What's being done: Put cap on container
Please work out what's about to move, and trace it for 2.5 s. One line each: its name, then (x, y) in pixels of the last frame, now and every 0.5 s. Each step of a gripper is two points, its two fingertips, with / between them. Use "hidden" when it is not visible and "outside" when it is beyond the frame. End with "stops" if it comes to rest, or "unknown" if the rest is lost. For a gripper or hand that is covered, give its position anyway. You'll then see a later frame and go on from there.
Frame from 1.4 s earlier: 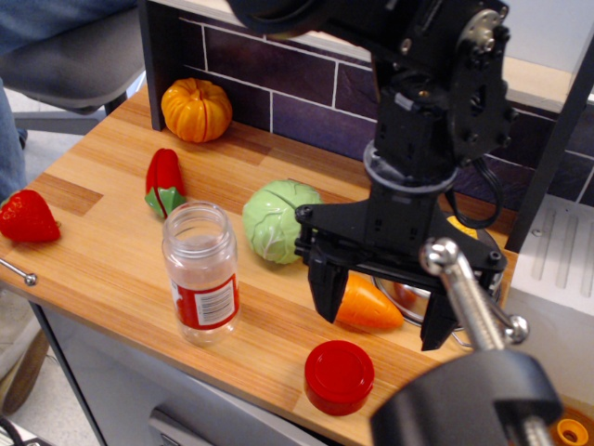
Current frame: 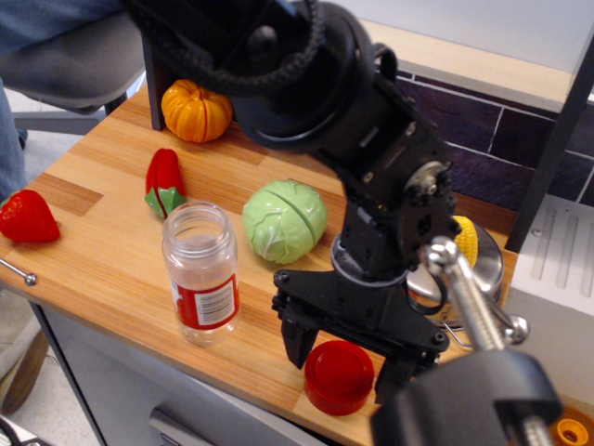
red cap: (339, 377) (336, 381) (334, 386) (295, 277) (199, 216) (181, 219)
black robot gripper: (297, 366)/(382, 402) (293, 376)/(376, 412) (290, 386)/(370, 421) (249, 275)/(328, 318) (163, 210)/(228, 257) (146, 214)/(205, 261)

